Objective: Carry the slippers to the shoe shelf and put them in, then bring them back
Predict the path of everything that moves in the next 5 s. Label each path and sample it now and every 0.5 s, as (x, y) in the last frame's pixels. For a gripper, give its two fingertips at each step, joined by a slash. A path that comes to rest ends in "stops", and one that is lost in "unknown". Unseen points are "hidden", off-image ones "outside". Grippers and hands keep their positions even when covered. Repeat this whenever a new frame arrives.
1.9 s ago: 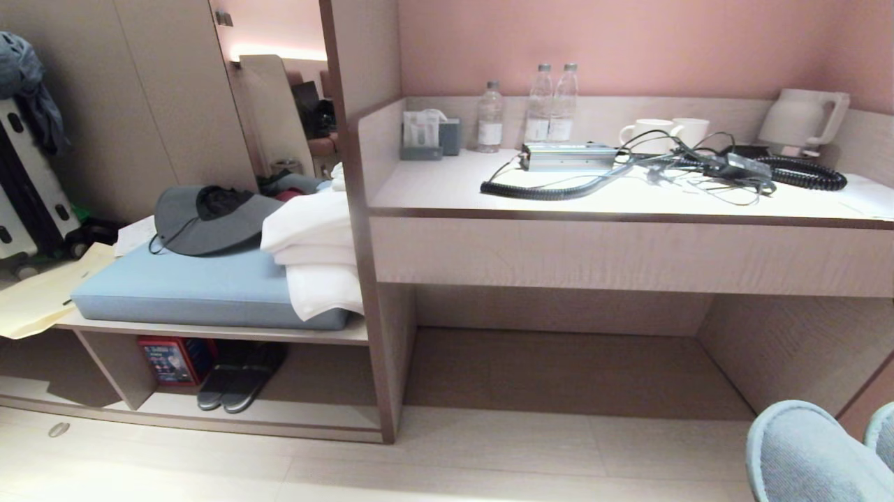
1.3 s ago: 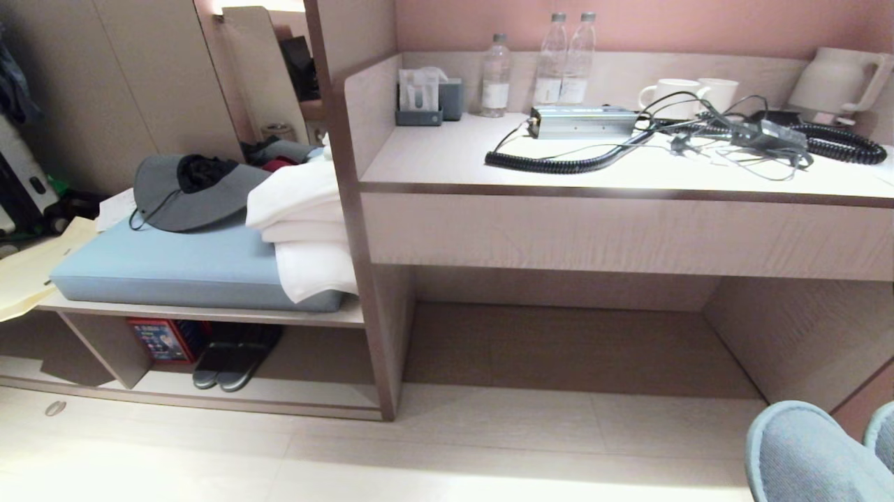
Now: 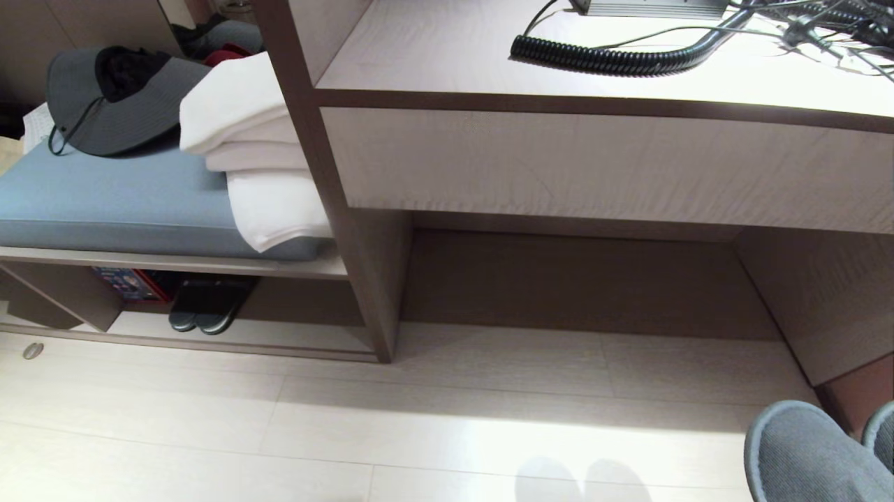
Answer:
dark grey slipper: (891, 453) (891, 453) (891, 453) (891, 453) (891, 453) (891, 453) (891, 453) (891, 453) (891, 453) (891, 453) (892, 435)

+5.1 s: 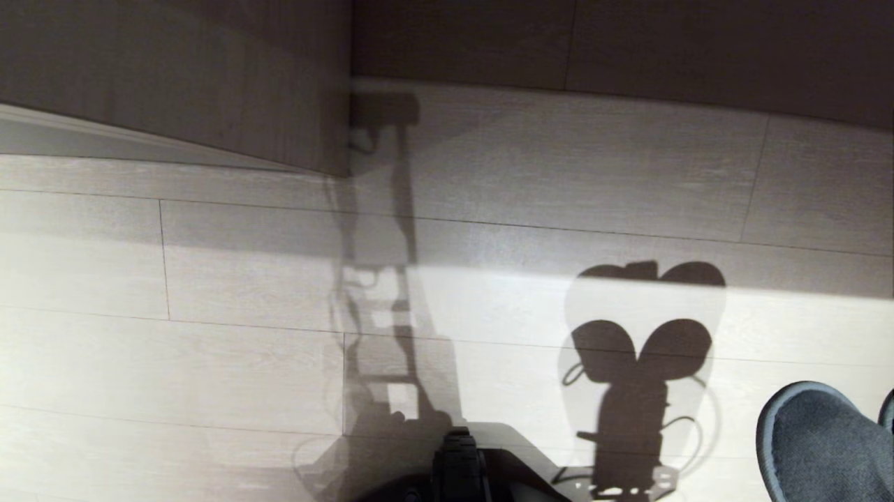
dark grey slipper: (849, 473) (818, 348) (762, 262) (699, 203) (666, 177) (643, 168) (627, 169) (618, 176) (614, 192) (608, 210) (615, 209)
dark grey slipper: (893, 432) (883, 312) (840, 241) (782, 197) (740, 173) (716, 168) (702, 170) stops
robot's right gripper: outside (889, 353)/(893, 352) (778, 185)/(781, 185) (725, 177)/(728, 177) (688, 157)/(691, 157) (679, 151)/(681, 151) (657, 161)/(686, 160) (641, 176)/(693, 174) (640, 189)/(701, 186) (630, 213)/(693, 207) (636, 218)/(703, 207)

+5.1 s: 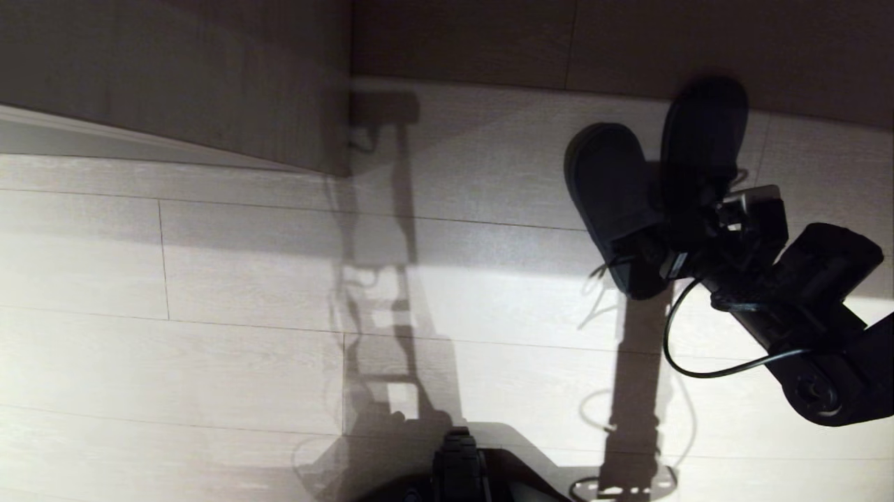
dark grey slipper: (617, 209) (617, 209) (617, 209) (617, 209) (615, 204) (616, 192) (625, 180) (640, 174) stops
robot's right gripper: (636, 226)/(702, 215) (646, 248)/(714, 232) (619, 246)/(644, 236) (600, 216)/(602, 216) (581, 191)/(583, 190) (577, 173)/(579, 173) (605, 156)/(606, 156) (606, 146)/(608, 145) (624, 134)/(625, 134) (649, 164)/(651, 164) (715, 206)/(718, 206)

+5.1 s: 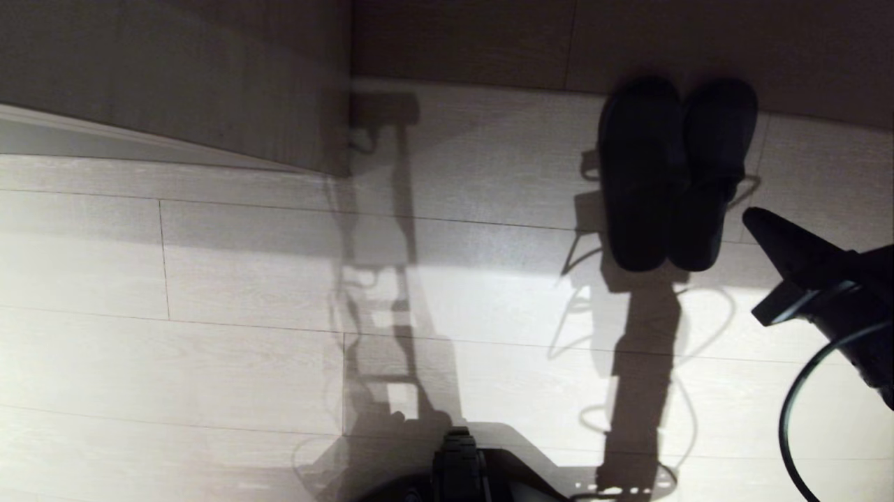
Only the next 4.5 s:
dark grey slipper: (641, 173) (641, 173) (641, 173) (641, 173) (641, 173) (641, 173) (641, 173) (630, 185) (607, 211) (592, 230)
dark grey slipper: (711, 173) (711, 173) (711, 173) (711, 173) (711, 173) (711, 173) (711, 173) (696, 185) (666, 210) (645, 229)
robot's right gripper: (749, 216)/(751, 216) outside outside outside outside stops

